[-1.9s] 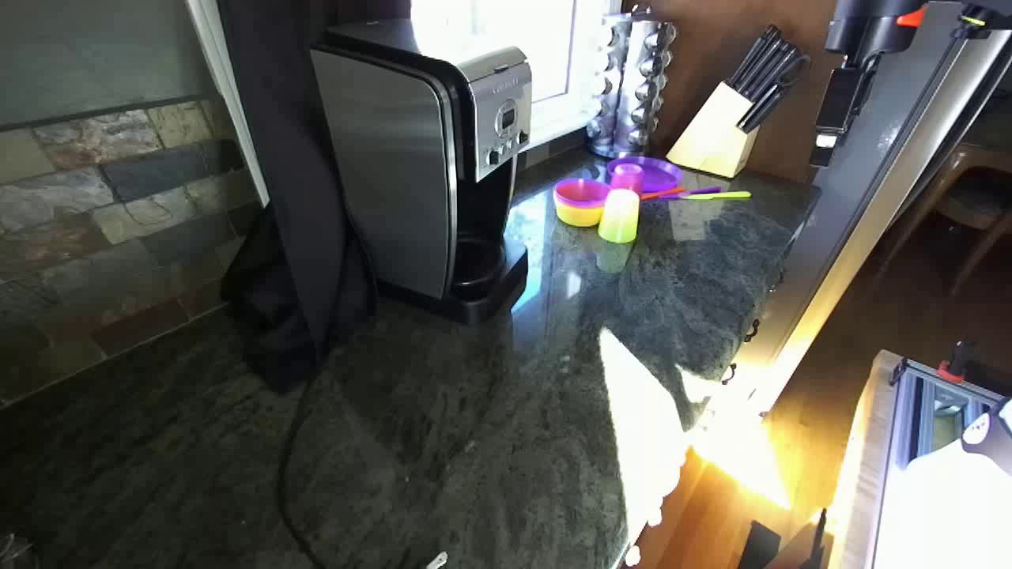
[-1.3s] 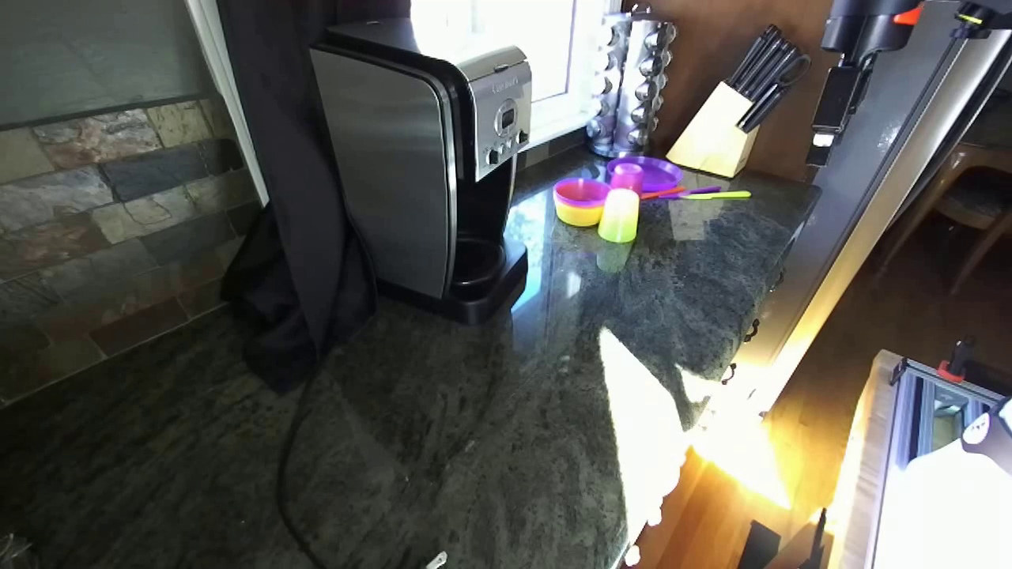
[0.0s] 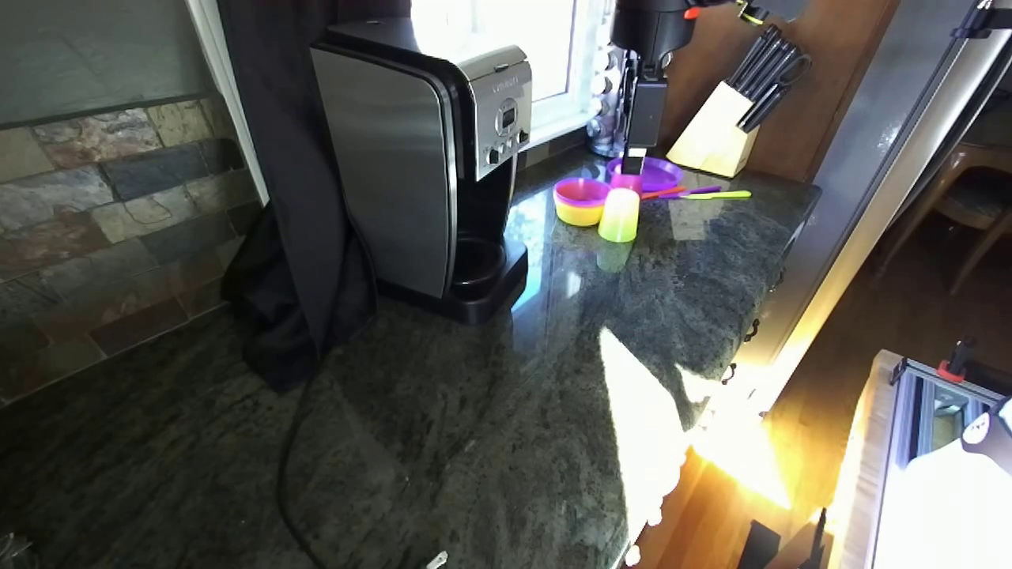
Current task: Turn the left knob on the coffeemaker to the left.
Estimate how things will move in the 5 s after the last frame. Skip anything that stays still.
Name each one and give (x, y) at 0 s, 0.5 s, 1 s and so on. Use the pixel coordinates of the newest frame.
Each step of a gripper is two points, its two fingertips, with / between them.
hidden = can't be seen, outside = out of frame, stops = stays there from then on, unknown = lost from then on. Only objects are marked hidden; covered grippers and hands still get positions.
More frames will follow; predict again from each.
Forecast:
gripper: (627, 131)/(631, 171) (611, 128)/(611, 167) (593, 131)/(584, 170) (565, 132)/(552, 173) (538, 142)/(528, 169) (527, 137)/(512, 172) (523, 146)/(509, 180) (511, 152)/(502, 172) (504, 156)/(498, 167) stops

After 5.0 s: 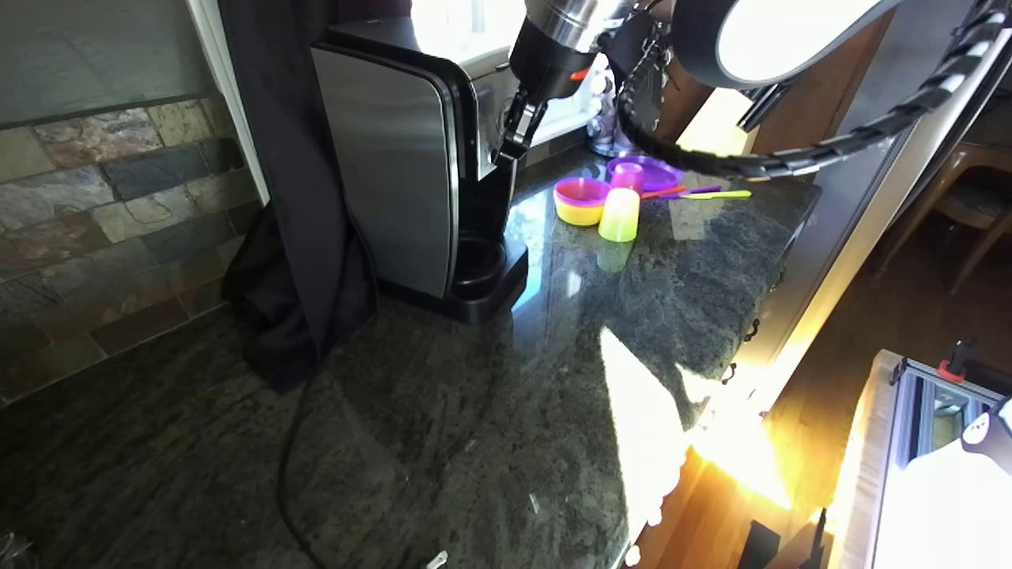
gripper: (503, 159)/(502, 164) (507, 155)/(506, 160) (507, 153)/(507, 159) (506, 151)/(506, 158) (505, 150)/(505, 157) (505, 148)/(506, 155) (506, 146)/(507, 153) (506, 140)/(509, 159) (511, 124)/(515, 183) (527, 106)/(525, 179) (550, 105)/(543, 172)

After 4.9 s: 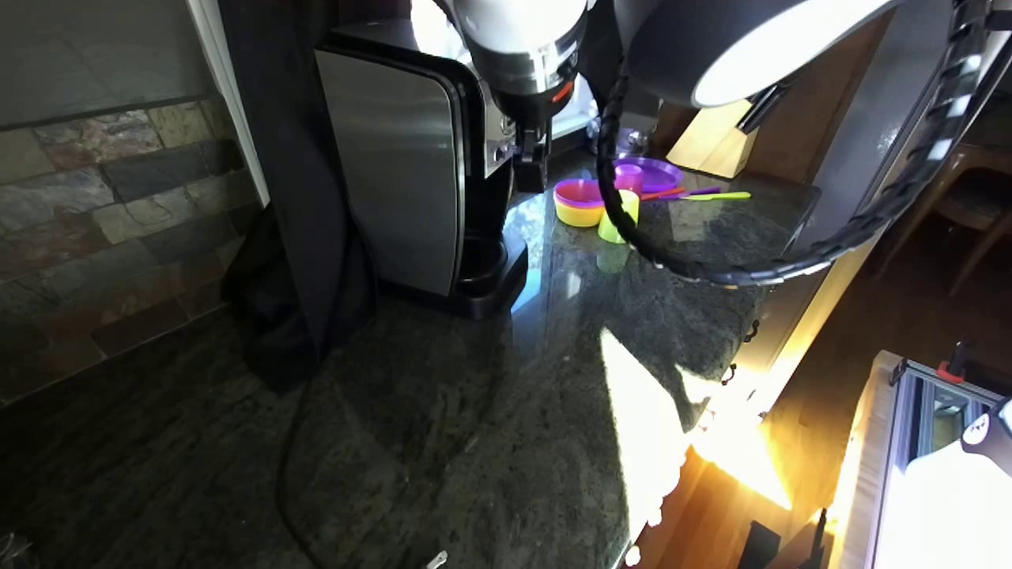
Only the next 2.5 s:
gripper: (542, 106)/(536, 176) (575, 105)/(563, 163) (598, 94)/(578, 140) (600, 79)/(576, 119) (585, 67)/(557, 102) (596, 76)/(565, 103)

